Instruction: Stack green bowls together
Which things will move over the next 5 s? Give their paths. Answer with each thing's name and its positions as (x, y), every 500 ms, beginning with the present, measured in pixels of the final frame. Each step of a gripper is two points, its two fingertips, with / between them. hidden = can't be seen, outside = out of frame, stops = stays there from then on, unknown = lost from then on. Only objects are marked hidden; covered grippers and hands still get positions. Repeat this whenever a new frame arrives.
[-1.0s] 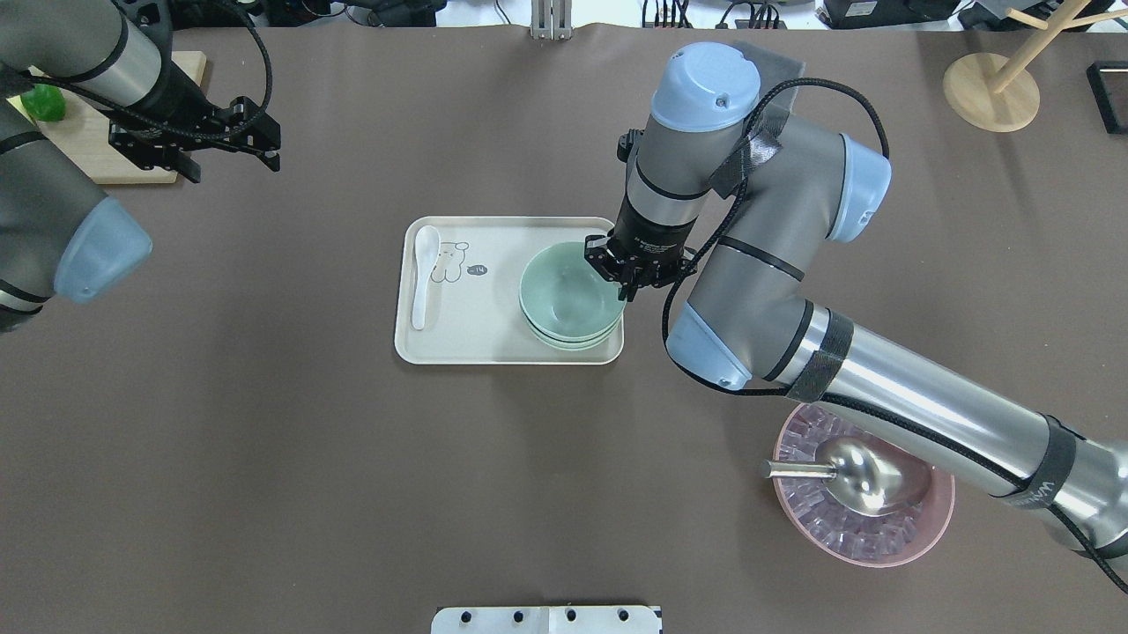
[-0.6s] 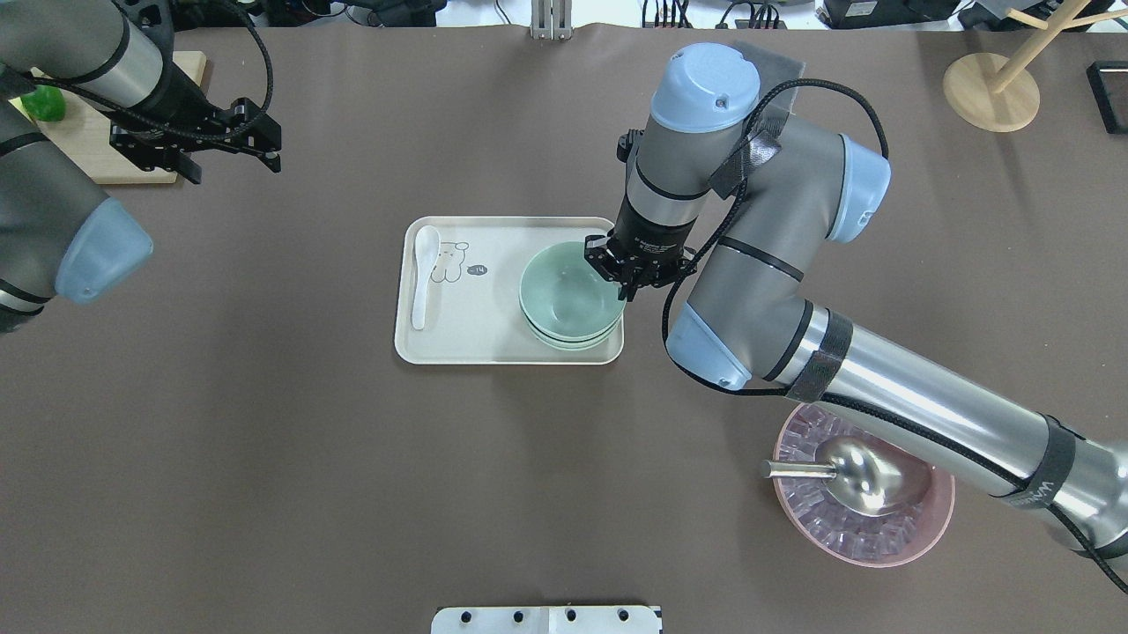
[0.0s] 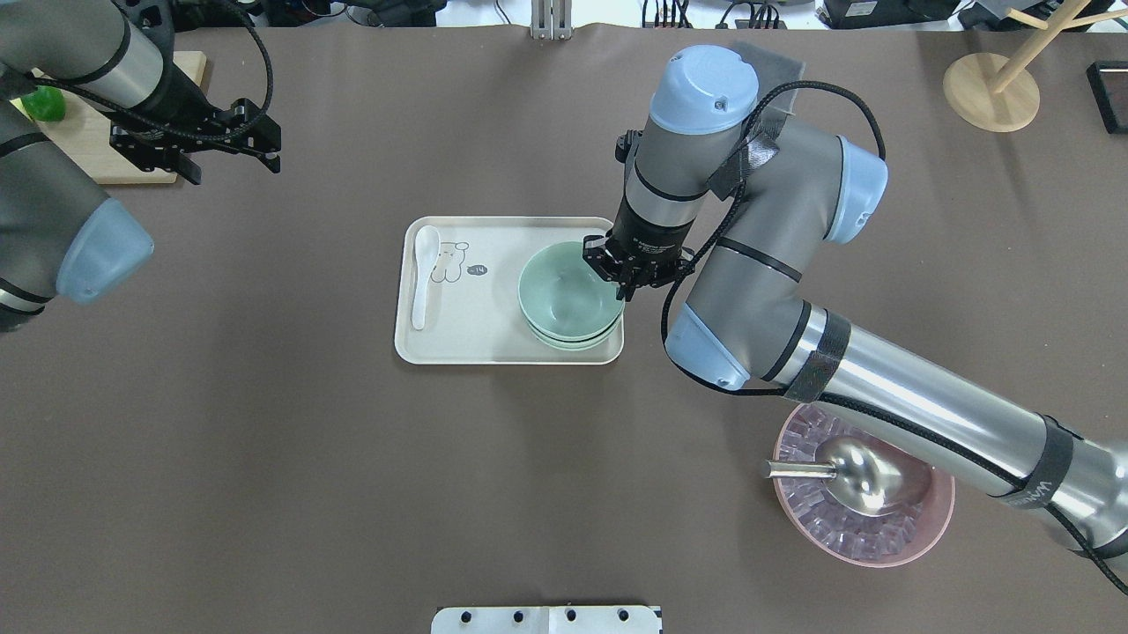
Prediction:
robot's left gripper: (199, 176)/(272, 166) (199, 176)/(273, 166) (200, 175)/(273, 165) (200, 176)/(273, 166) (200, 175)/(273, 165) (200, 176)/(273, 166) (201, 176)/(274, 166) (201, 176)/(274, 166) (197, 175)/(271, 165) (109, 154)/(185, 152) outside/(47, 126)
robot's right gripper: (624, 290)/(627, 291) (624, 291)/(627, 292) (624, 292)/(627, 292) (624, 291)/(627, 291) (620, 290)/(623, 290) (619, 292)/(622, 293) (618, 291)/(621, 291) (593, 282)/(636, 287) (598, 237)/(668, 250) (729, 181)/(806, 192) (960, 170)/(1038, 159)

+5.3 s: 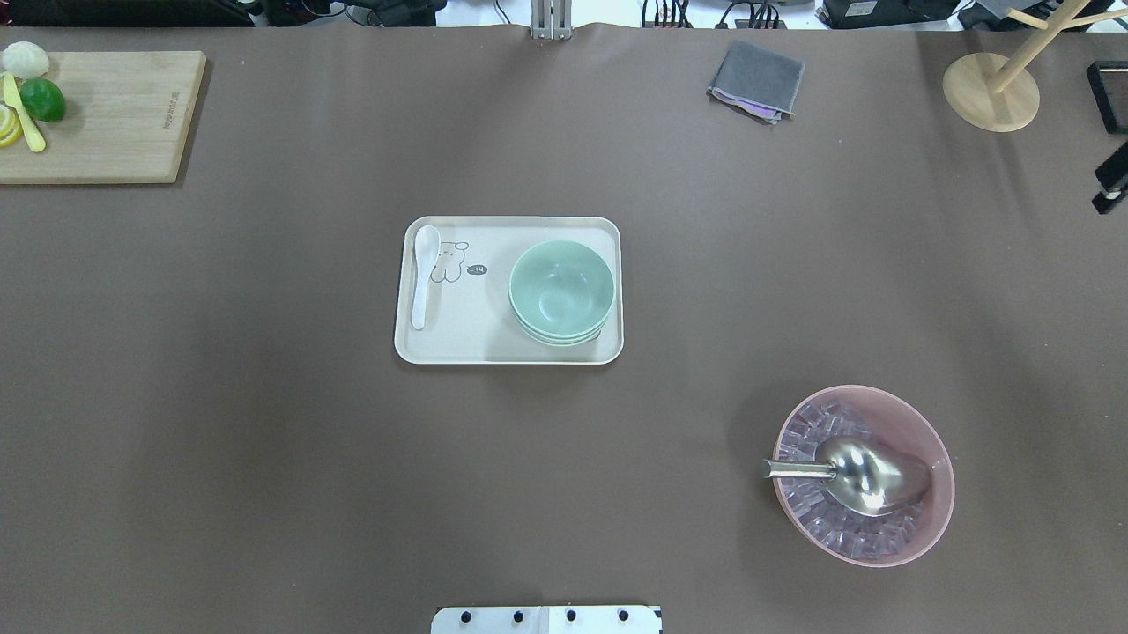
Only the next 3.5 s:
robot's right gripper: (1096, 206)/outside outside outside outside outside outside outside outside

